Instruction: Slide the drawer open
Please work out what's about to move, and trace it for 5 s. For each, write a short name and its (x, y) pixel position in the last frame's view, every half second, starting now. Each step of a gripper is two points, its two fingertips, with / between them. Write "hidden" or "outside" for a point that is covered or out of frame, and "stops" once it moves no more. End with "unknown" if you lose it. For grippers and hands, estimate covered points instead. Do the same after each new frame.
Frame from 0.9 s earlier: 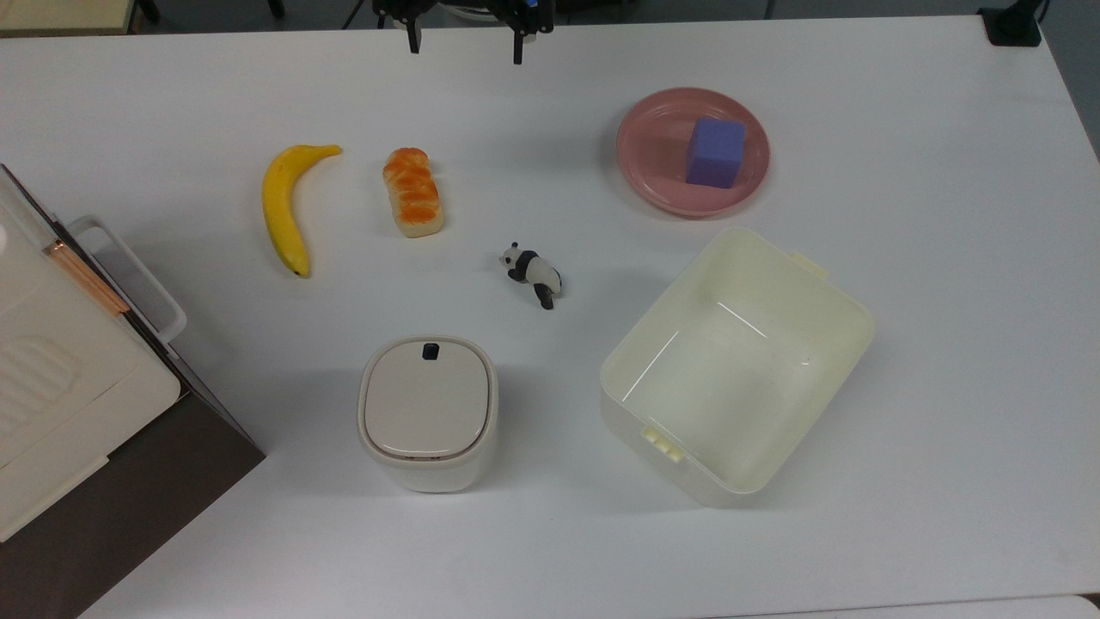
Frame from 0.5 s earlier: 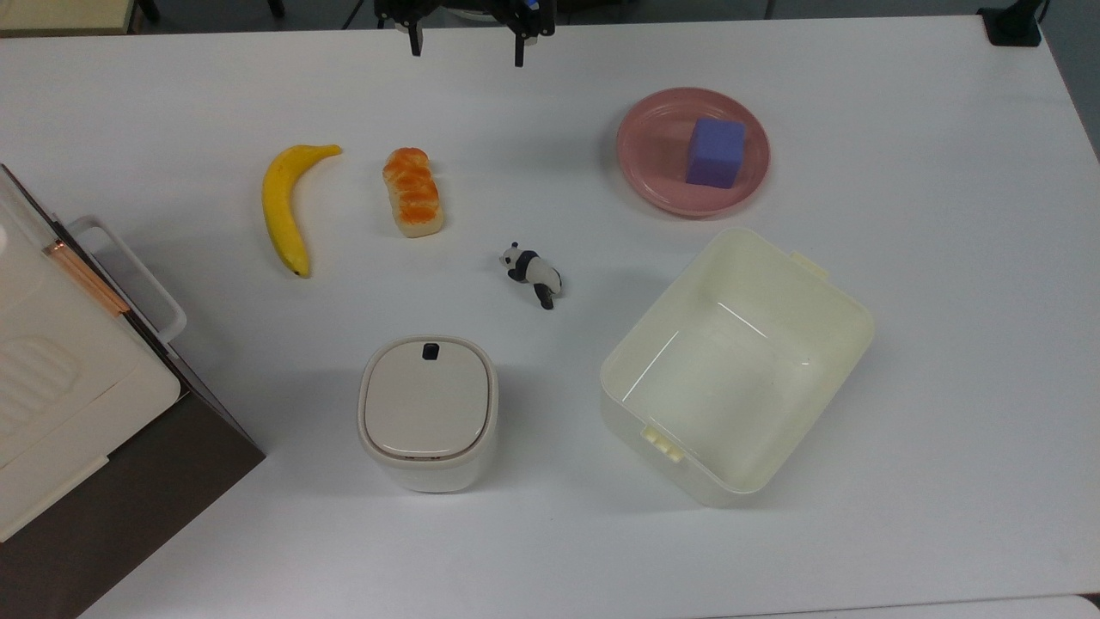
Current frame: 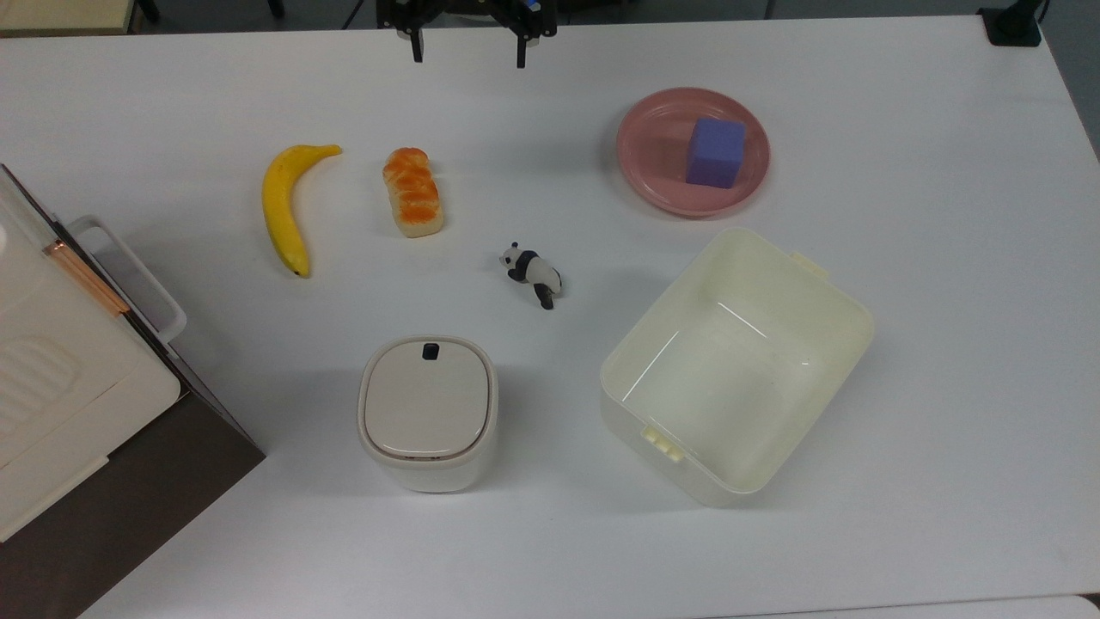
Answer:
gripper: (425, 55)/(518, 60) (422, 66)/(514, 62) (406, 77)/(498, 71) (328, 110)/(421, 96) (231, 155)/(323, 133) (158, 203)/(250, 180) (136, 249)/(225, 225) (121, 270)/(203, 243) (115, 285)/(187, 258) (129, 287)/(178, 268) (120, 283)/(170, 265)

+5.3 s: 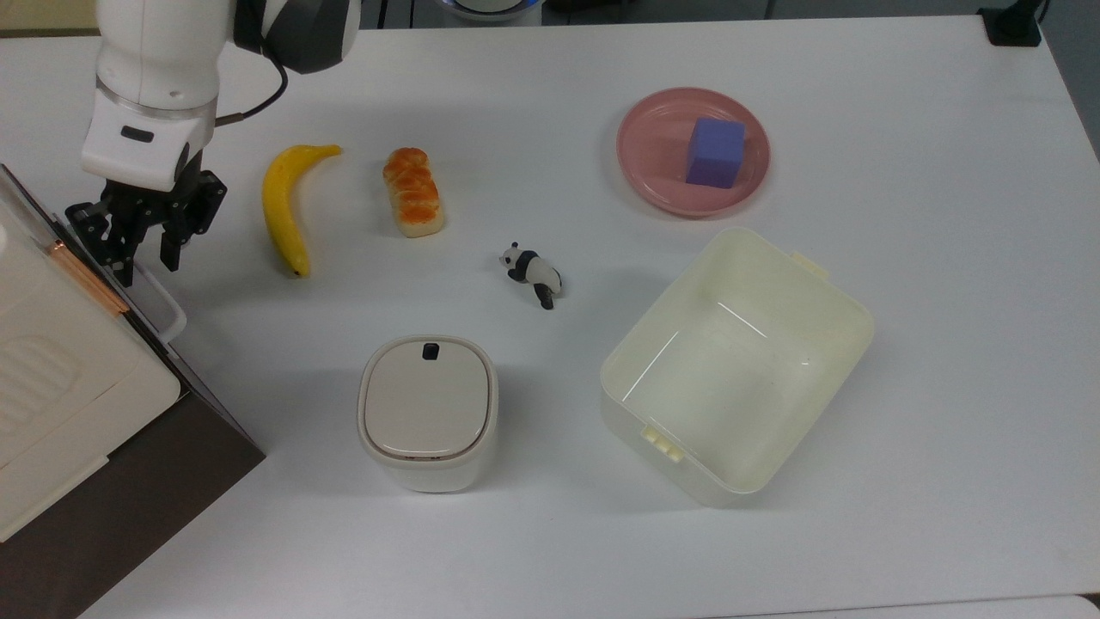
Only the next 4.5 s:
brown wooden drawer with white handle: (65, 322) (65, 322) (66, 321) (68, 319) (83, 309) (130, 280) (146, 270) stops
gripper: (123, 282)/(167, 268) (126, 282)/(171, 271) (140, 281)/(155, 277) (138, 281)/(151, 277) (149, 274)/(161, 270) (208, 239)/(219, 235) (224, 241)/(262, 224) (339, 236)/(406, 207) (435, 170)/(518, 149) (421, 82)/(514, 83)

